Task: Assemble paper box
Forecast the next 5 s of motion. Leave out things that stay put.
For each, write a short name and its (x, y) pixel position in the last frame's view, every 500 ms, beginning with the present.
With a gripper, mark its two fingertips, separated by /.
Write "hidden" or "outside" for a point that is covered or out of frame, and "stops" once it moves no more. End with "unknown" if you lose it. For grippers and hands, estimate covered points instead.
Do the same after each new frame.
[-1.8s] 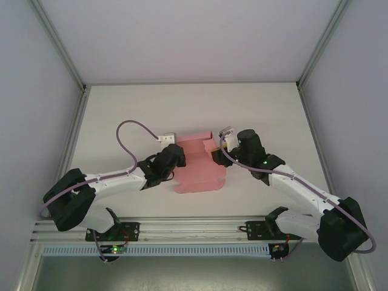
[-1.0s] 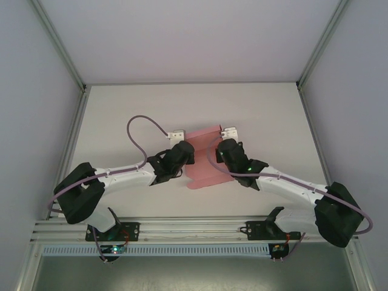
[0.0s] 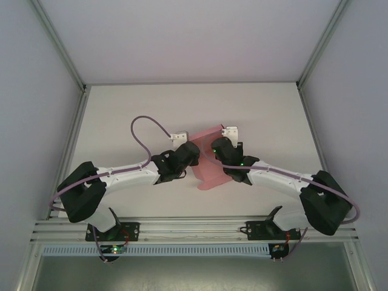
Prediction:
pink paper box: (212, 157) (209, 161) (206, 164) (185, 163) (174, 154) (183, 149) (190, 147) stops
robot's left gripper: (191, 150)/(192, 150) (188, 149)/(189, 149) (186, 150)/(187, 150) (188, 145)/(189, 145) (196, 144)/(195, 145) (208, 154)/(207, 155) (222, 148)/(208, 153) (215, 118)/(211, 141) (145, 122)/(167, 123) (163, 134)/(176, 135) (172, 134)/(178, 136)
robot's right gripper: (228, 139)/(228, 139) (223, 138)/(233, 136) (217, 141)/(237, 134) (241, 143)/(263, 141) (245, 145)/(267, 145) (252, 146)/(275, 147) (252, 147)/(273, 149) (249, 147)/(270, 149) (231, 140)/(250, 138) (212, 135)/(224, 130) (210, 135)/(215, 133)

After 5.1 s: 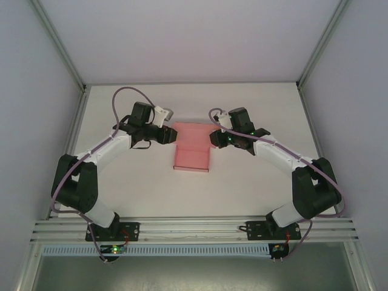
pink paper box: (193, 146) (191, 145) (189, 147) (189, 146) (192, 141) (193, 136) (193, 141) (193, 150) (193, 155) (194, 159) (193, 162)
robot's left gripper: (174, 133)/(178, 135) (169, 134)/(175, 137) (165, 128)/(171, 131) (171, 132)/(171, 132) (175, 131)/(175, 131) (177, 127)/(177, 127) (178, 132)/(178, 132) (179, 145)/(179, 145) (177, 153)/(178, 154) (155, 162)/(171, 162) (147, 157)/(167, 152)
robot's right gripper: (211, 135)/(214, 134) (212, 135)/(212, 135) (208, 138)/(208, 138) (209, 137)/(209, 137) (211, 127)/(211, 127) (209, 123)/(209, 123) (208, 130)/(209, 130) (210, 142)/(211, 142) (211, 151)/(211, 151) (213, 153)/(213, 153) (211, 155)/(211, 155)

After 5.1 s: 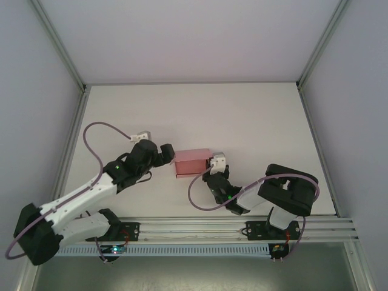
robot's left gripper: (149, 154)/(169, 148) (165, 154)/(181, 147) (170, 160)/(180, 155) (173, 159)/(180, 154) (174, 159)/(181, 155) (176, 159)/(184, 156) (178, 158)/(185, 156) (176, 155)/(181, 153) (177, 154)/(181, 153) (177, 157)/(180, 156) (177, 157)/(178, 156)
robot's right gripper: (210, 156)/(210, 156) (209, 157)/(209, 157) (206, 160)/(209, 160) (204, 165)/(216, 163) (209, 175)/(228, 168) (209, 152)/(229, 148) (204, 159)/(220, 157) (203, 155)/(208, 155) (203, 155)/(210, 156) (201, 153)/(214, 153) (203, 159)/(217, 161)

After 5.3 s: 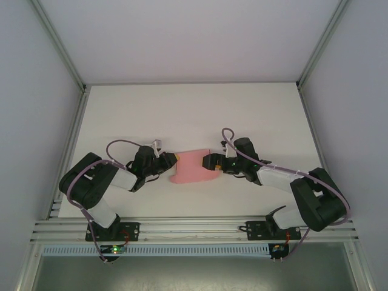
pink paper box: (194, 166) (193, 166) (195, 162) (197, 157) (199, 152) (199, 150) (199, 150) (198, 150) (197, 151) (194, 158) (190, 167)
robot's left gripper: (177, 157)/(178, 157) (177, 157)/(177, 157) (176, 156)/(177, 156) (167, 141)/(182, 140) (183, 147)/(196, 164) (192, 152)/(201, 175) (185, 147)/(193, 168) (187, 146)/(193, 160) (190, 148)/(193, 158) (189, 157)/(192, 166) (184, 163)/(186, 172)
robot's right gripper: (201, 161)/(214, 163) (198, 162)/(206, 166) (200, 162)/(204, 164) (202, 157)/(205, 159) (206, 150)/(209, 154) (208, 148)/(210, 152) (208, 147)/(210, 153) (207, 146)/(209, 152) (207, 144)/(210, 156) (220, 130)/(230, 141) (232, 137)/(247, 135)

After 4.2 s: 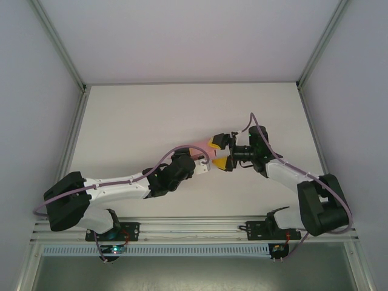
pink paper box: (197, 152) (193, 162) (189, 171) (188, 174) (189, 174) stops
robot's left gripper: (190, 150)/(193, 160) (186, 159)/(189, 169) (182, 168)/(183, 177) (183, 170)/(183, 178) (185, 170)/(185, 178) (185, 169)/(186, 178) (185, 168)/(186, 177) (184, 166)/(184, 175) (184, 166)/(184, 175) (183, 165)/(185, 175) (187, 151)/(192, 172)
robot's right gripper: (208, 143)/(212, 158) (231, 130)/(244, 134) (227, 144)/(241, 139) (212, 162)/(223, 154) (209, 165)/(217, 157) (210, 163)/(211, 163) (209, 160)/(209, 160) (205, 156)/(205, 157) (206, 160)/(206, 160) (207, 164)/(207, 164) (209, 163)/(210, 162)

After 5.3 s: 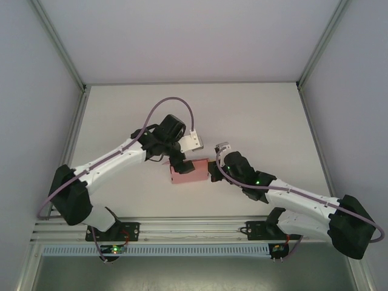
pink paper box: (189, 171) (188, 170) (187, 171) (187, 171) (188, 171) (188, 172) (187, 172) (187, 175) (187, 176) (188, 177) (189, 180)
robot's left gripper: (186, 144)/(194, 165) (159, 153)/(172, 164) (160, 159)/(168, 167) (166, 162)/(170, 166) (168, 163)/(170, 164) (165, 165)/(170, 167) (167, 167)/(167, 167) (168, 173)/(168, 173) (170, 174)/(170, 174) (169, 169)/(169, 169) (171, 174)/(172, 174)
robot's right gripper: (208, 161)/(208, 161) (206, 160)/(206, 160) (205, 161)/(205, 161) (204, 162)/(205, 162) (204, 161)/(205, 161) (206, 161)/(206, 161) (205, 162)/(205, 162) (203, 162)/(203, 162) (204, 163)/(205, 163) (203, 164)/(203, 164) (205, 170)/(205, 170)

